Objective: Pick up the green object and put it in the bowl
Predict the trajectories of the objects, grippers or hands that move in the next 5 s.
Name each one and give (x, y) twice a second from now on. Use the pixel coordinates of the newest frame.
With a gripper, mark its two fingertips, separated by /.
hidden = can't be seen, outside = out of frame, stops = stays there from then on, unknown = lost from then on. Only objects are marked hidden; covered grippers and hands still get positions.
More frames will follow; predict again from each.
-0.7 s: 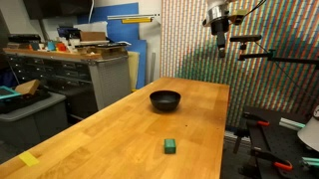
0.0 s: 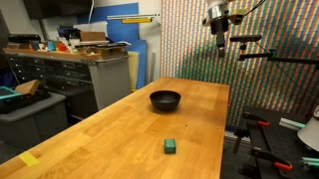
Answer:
green block: (170, 146) (170, 146) (170, 146) (170, 146) (170, 146) (170, 146) (170, 146) (170, 146) (165, 151) (161, 146) (153, 128)
gripper: (222, 57)/(222, 57) (218, 60)/(219, 60) (204, 70)/(204, 72) (193, 83)/(192, 89) (184, 99)/(185, 109) (181, 119)/(184, 132) (178, 132)/(182, 148) (175, 142)/(180, 159) (171, 148)/(173, 157) (167, 145)/(168, 153) (158, 129)/(158, 136)

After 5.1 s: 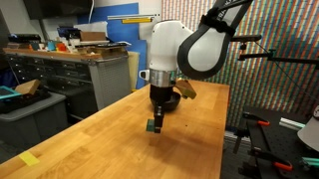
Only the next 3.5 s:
green block: (152, 126) (154, 108) (157, 92) (162, 94) (163, 101) hidden hidden hidden
gripper: (158, 126)/(157, 133) (156, 104)/(154, 109) (163, 93)/(159, 96) (169, 95)/(165, 98) (169, 103)/(165, 107) (166, 97)/(158, 103) (165, 88)/(156, 93) (169, 85)/(160, 90)

